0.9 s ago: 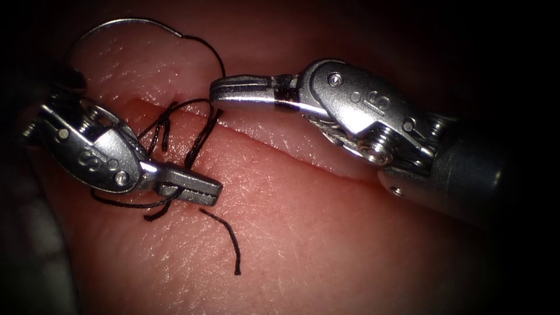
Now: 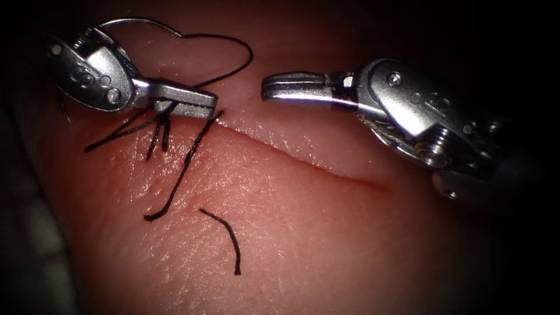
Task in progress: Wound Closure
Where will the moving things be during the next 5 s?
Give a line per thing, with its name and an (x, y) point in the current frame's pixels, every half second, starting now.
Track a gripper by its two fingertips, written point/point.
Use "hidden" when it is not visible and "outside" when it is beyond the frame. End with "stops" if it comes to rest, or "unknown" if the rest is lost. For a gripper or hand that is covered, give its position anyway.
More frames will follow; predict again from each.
black suture thread: (177, 118) (172, 102) (168, 90) (168, 93) (167, 97) (171, 99) (178, 101) (185, 102) (186, 105) (186, 108) (187, 111)
left gripper: (217, 99)/(213, 114) (215, 44)/(212, 52) (209, 0)/(208, 3) (191, 1)/(191, 8) (173, 2)/(175, 12) (164, 19)/(166, 31) (161, 47)/(163, 59) (157, 74)/(159, 87) (169, 71)/(170, 84) (180, 69)/(181, 81) (191, 66)/(193, 78)
right gripper: (263, 82)/(263, 94) (218, 117)/(217, 128) (176, 139)/(175, 149) (144, 110)/(142, 121) (113, 82)/(110, 92) (116, 61)/(112, 71) (143, 45)/(138, 55) (169, 29)/(164, 39) (156, 67)/(154, 78) (143, 104)/(145, 116) (130, 142)/(136, 154)

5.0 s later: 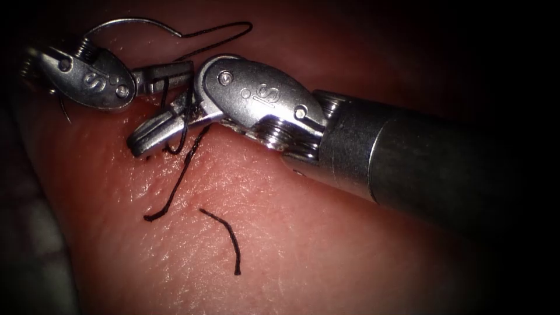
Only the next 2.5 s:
black suture thread: (187, 111) (186, 115) (185, 119) (184, 121) stops
left gripper: (191, 66)/(193, 78) (188, 69)/(190, 82) (185, 73)/(187, 86) (181, 77)/(182, 90) (174, 82)/(175, 96) (166, 87)/(168, 101)
right gripper: (130, 142)/(136, 154) (119, 167)/(154, 194) (112, 192)/(169, 229) (119, 214)/(173, 243) (131, 218)/(167, 237) (144, 218)/(158, 226)

